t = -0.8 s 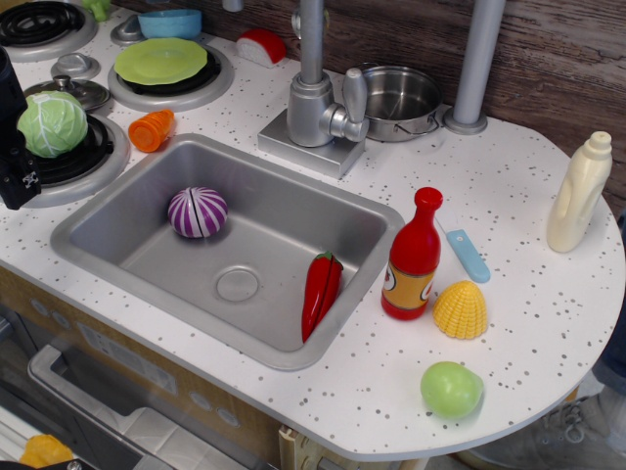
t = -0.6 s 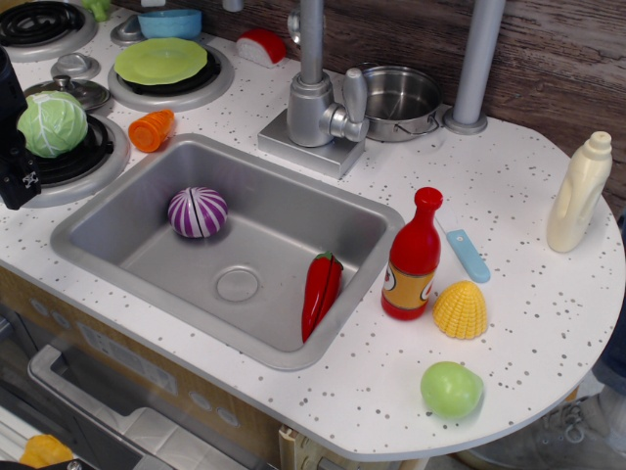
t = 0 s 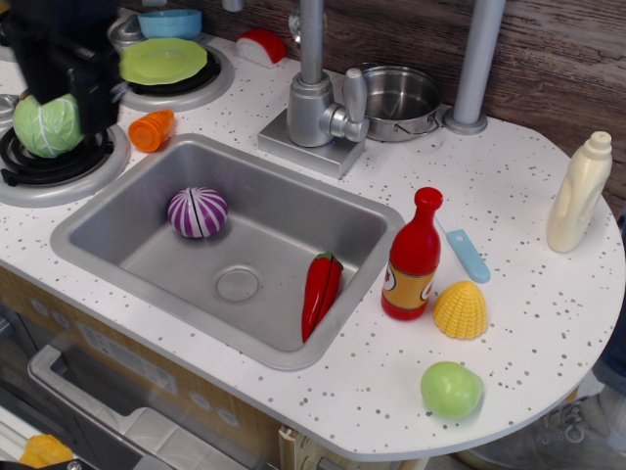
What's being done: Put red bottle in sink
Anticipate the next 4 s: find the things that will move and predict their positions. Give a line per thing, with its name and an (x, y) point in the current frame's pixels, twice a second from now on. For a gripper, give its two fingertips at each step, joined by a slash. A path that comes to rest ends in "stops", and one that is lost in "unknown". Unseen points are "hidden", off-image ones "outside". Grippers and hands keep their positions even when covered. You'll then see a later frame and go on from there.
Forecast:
red bottle with orange label: (413, 259) (413, 259) (413, 259) (413, 259) (413, 259) (413, 259) (410, 258) (353, 234) (273, 239)
black robot gripper: (42, 103)/(94, 133) (201, 84)/(272, 118) (329, 116)/(405, 150) (399, 135)/(474, 165) (405, 167)/(478, 191) (389, 204)/(460, 225) (383, 223)/(431, 237) (337, 198)/(366, 211) (254, 206)/(277, 221)

